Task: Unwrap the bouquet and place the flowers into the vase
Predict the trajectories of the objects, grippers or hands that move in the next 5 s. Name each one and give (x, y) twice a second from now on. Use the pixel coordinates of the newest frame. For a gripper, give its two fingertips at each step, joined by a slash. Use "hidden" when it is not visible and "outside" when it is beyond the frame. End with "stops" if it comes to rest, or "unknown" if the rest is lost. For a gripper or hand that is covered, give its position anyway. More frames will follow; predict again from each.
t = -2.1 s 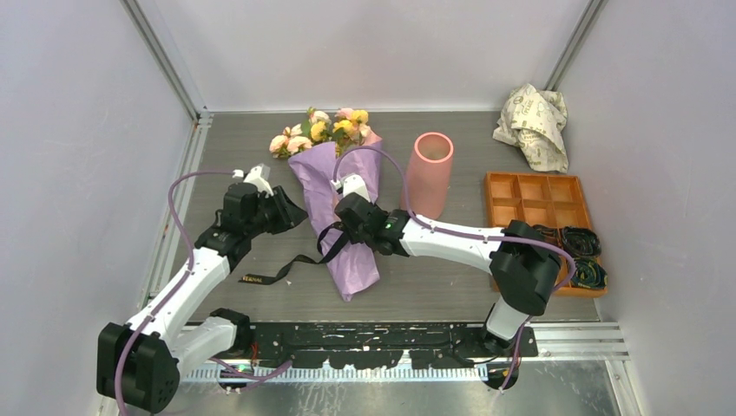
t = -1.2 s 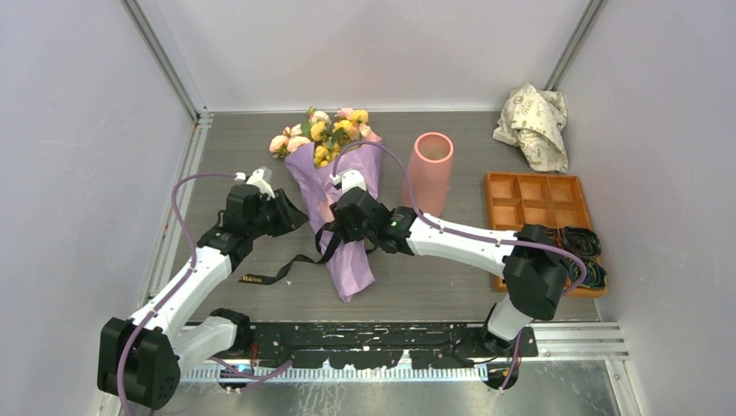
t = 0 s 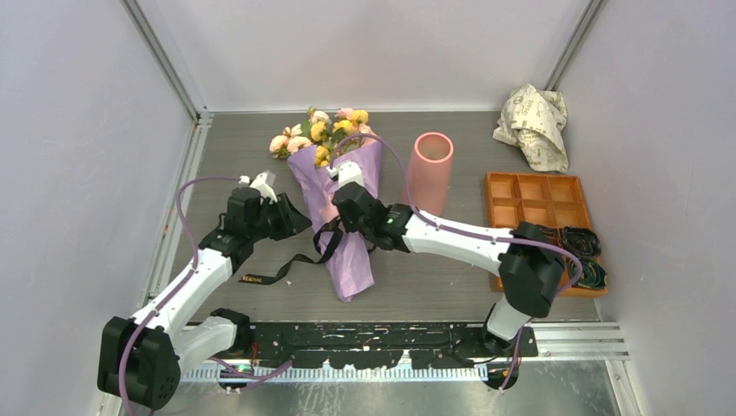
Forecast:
black ribbon: (313, 253) (317, 251) (317, 251) (317, 251) (316, 251) (313, 251) (312, 249) (314, 247) (314, 246) (320, 242) (327, 237)
robot's left gripper: (302, 224)/(309, 222) (320, 229)/(330, 229) (315, 237)/(328, 232) (312, 238)/(325, 228) (320, 238)/(329, 230) (327, 226)/(328, 226) (327, 225)/(327, 225) (326, 225)/(326, 224) (324, 225)/(324, 225) (299, 228)/(299, 228) (272, 225)/(272, 225)
robot's right gripper: (347, 211)/(347, 211) (356, 205)/(361, 204) (354, 214)/(366, 209) (352, 219)/(364, 214) (350, 222)/(361, 217) (348, 228)/(359, 223) (347, 216)/(358, 211) (354, 212)/(364, 207) (353, 207)/(353, 207) (388, 197)/(388, 197) (426, 209)/(426, 209)

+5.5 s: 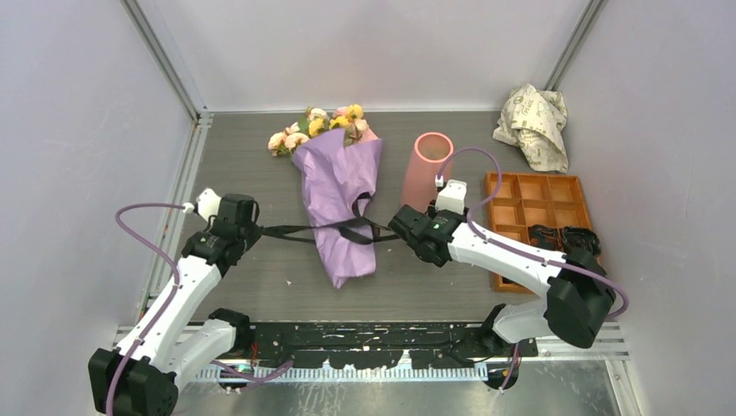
purple and pink wrapping paper: (340, 199) (337, 202) (333, 206) (332, 207) (332, 208) (331, 208) (330, 208) (326, 209) (316, 212) (306, 218) (302, 223)
black ribbon: (335, 232) (331, 240) (326, 249) (325, 250) (336, 251) (343, 251) (343, 250) (343, 250) (342, 250) (337, 255) (331, 266)
robot's left gripper: (252, 231)/(252, 231) (240, 236)/(249, 226) (251, 211)/(260, 204) (238, 215)/(248, 207) (227, 216)/(237, 208) (207, 218)/(218, 209) (220, 216)/(231, 207) (219, 217)/(230, 208) (217, 217)/(227, 209) (197, 219)/(208, 209) (193, 220)/(204, 210)
robot's right gripper: (448, 227)/(462, 230) (442, 222)/(463, 226) (370, 252)/(389, 248) (356, 254)/(365, 250) (349, 230)/(349, 230) (335, 229)/(352, 223) (353, 249)/(370, 243) (341, 237)/(344, 236) (322, 225)/(322, 225) (264, 243)/(264, 243) (273, 243)/(288, 234)

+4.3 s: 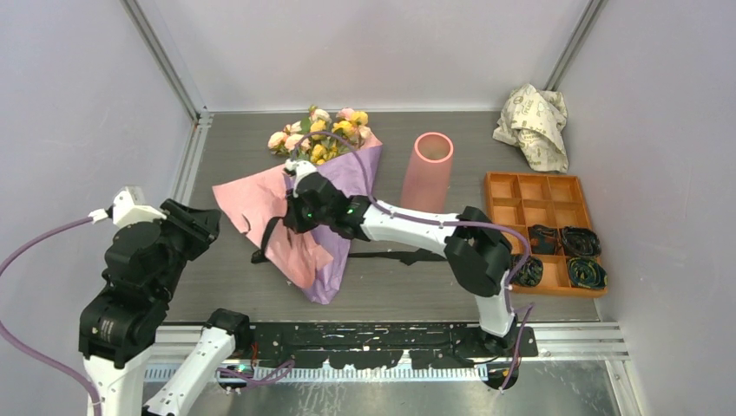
purple and pink wrapping paper: (307, 215) (302, 223) (302, 224) (301, 225) (312, 228) (328, 230) (334, 232) (332, 234) (330, 236) (330, 237) (338, 239)
black ribbon: (339, 249) (331, 265) (330, 268) (328, 270) (330, 270) (332, 271) (337, 271) (342, 270) (348, 269) stops
robot's left gripper: (206, 219)/(217, 210) (191, 220)/(202, 210) (203, 224)/(215, 215) (215, 226)/(226, 217) (243, 225)/(254, 217) (272, 224)/(281, 217) (297, 229)/(307, 225) (331, 266)/(339, 266) (364, 332)/(369, 336) (367, 322)/(371, 327) (324, 268)/(331, 273)
robot's right gripper: (284, 224)/(284, 224) (256, 263)/(270, 253) (298, 216)/(315, 210) (311, 223)/(311, 223) (361, 222)/(361, 222) (406, 232)/(408, 232) (424, 242)/(431, 241) (419, 214)/(427, 215) (380, 202)/(389, 202) (369, 201)/(377, 201) (402, 250)/(408, 249)

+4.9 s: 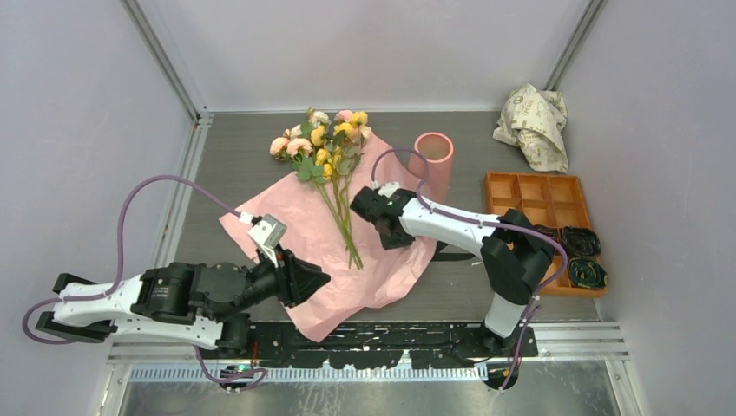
purple and pink wrapping paper: (338, 239) (340, 238) (340, 239) (339, 239) (338, 240) (341, 243) (345, 246) stops
pink flower stem: (348, 171) (348, 171) (348, 171) (348, 171) (348, 171) (352, 175) (357, 178) (361, 181) stops
yellow flower stem: (339, 171) (339, 171) (339, 171) (339, 171) (339, 171) (344, 176) (348, 181) (353, 186) (352, 187) (351, 187) (346, 194)
peach and white flower stem: (313, 171) (313, 171) (313, 171) (313, 171) (313, 171) (312, 185) (311, 200) (309, 214) stops
robot's left gripper: (325, 270)/(331, 275) (316, 254)/(326, 259) (243, 209)/(256, 209) (227, 210)/(244, 209) (228, 215)/(244, 214) (232, 216)/(249, 215) (232, 216)/(248, 215) (232, 216)/(249, 215) (233, 216)/(250, 215) (236, 217)/(254, 216) (238, 218)/(256, 217)
robot's right gripper: (397, 246)/(403, 244) (400, 252)/(406, 250) (325, 183)/(337, 180) (323, 202)/(333, 199) (325, 202)/(331, 200) (328, 203)/(328, 203) (329, 220)/(329, 220) (334, 232)/(347, 228) (351, 208)/(364, 206) (347, 216)/(359, 214) (350, 219)/(351, 219)

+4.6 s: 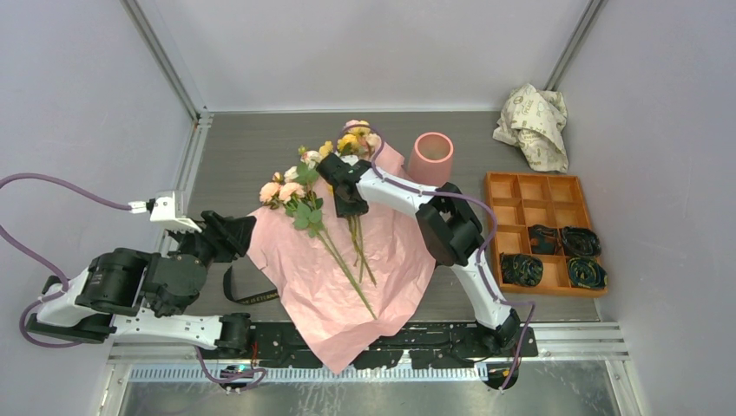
yellow flower stem: (351, 187) (344, 197) (338, 207) (341, 228) stops
robot's right gripper: (346, 217)/(358, 215) (350, 219)/(351, 219) (349, 224)/(350, 224) (342, 247)/(353, 242) (358, 194)/(367, 193) (363, 197)/(369, 196) (362, 197)/(369, 196) (361, 197)/(369, 197) (359, 194)/(367, 194) (357, 199)/(364, 198) (361, 198)/(361, 198)

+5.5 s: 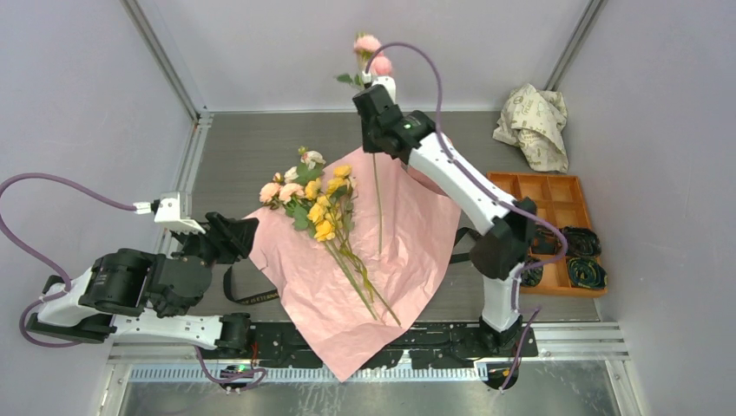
pink flower stem: (373, 120) (427, 54) (446, 38) (455, 35) (445, 59) (445, 77) (448, 80) (434, 83) stops
robot's left gripper: (239, 219)/(257, 218) (243, 214)/(263, 214) (248, 213)/(268, 213) (248, 213)/(268, 213) (248, 213)/(269, 213) (252, 212)/(274, 212) (266, 208)/(293, 210) (331, 172)/(357, 170) (338, 228)/(367, 218) (348, 236)/(372, 223) (342, 239)/(361, 228)
robot's right gripper: (372, 143)/(372, 143) (421, 73)/(421, 73) (440, 36)/(440, 36) (454, 44)/(454, 44) (441, 88)/(441, 88) (438, 115)/(451, 116) (452, 118)/(488, 126) (504, 118)/(537, 131) (480, 149)/(511, 156) (459, 169)/(488, 174) (457, 172)/(486, 177)

